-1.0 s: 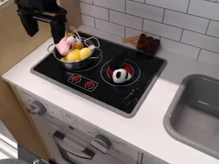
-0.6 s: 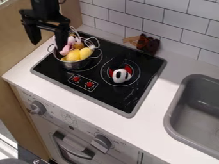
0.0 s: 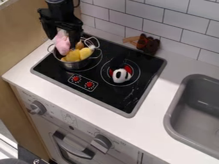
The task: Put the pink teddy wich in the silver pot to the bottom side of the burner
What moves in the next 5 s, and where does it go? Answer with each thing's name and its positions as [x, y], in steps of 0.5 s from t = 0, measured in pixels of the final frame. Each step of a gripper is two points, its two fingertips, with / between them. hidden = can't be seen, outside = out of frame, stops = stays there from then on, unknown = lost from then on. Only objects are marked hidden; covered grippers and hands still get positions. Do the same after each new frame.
pink plush teddy: [67, 43] [68, 44] [68, 43] [69, 45] [66, 44] [61, 41] [57, 39] [56, 48] [59, 64] [69, 71] [77, 72]
black robot gripper: [51, 39]/[74, 48] [53, 42]/[74, 52] [58, 43]/[78, 51] [64, 47]/[75, 52] [62, 46]/[70, 49] [58, 43]/[65, 46] [54, 40]/[60, 42] [55, 49]/[60, 51] [58, 65]/[63, 67] [69, 72]/[74, 74] [77, 74]/[82, 76]

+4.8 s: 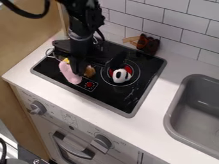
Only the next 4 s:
pink plush teddy: [76, 72] [80, 72] [81, 77] stops
black robot gripper: [76, 74]/[81, 75] [79, 74]/[85, 76] [78, 74]/[91, 77] [68, 70]/[94, 76] [52, 52]/[79, 61] [50, 45]/[77, 53] [44, 43]/[70, 53] [28, 46]/[51, 56] [12, 49]/[32, 60]

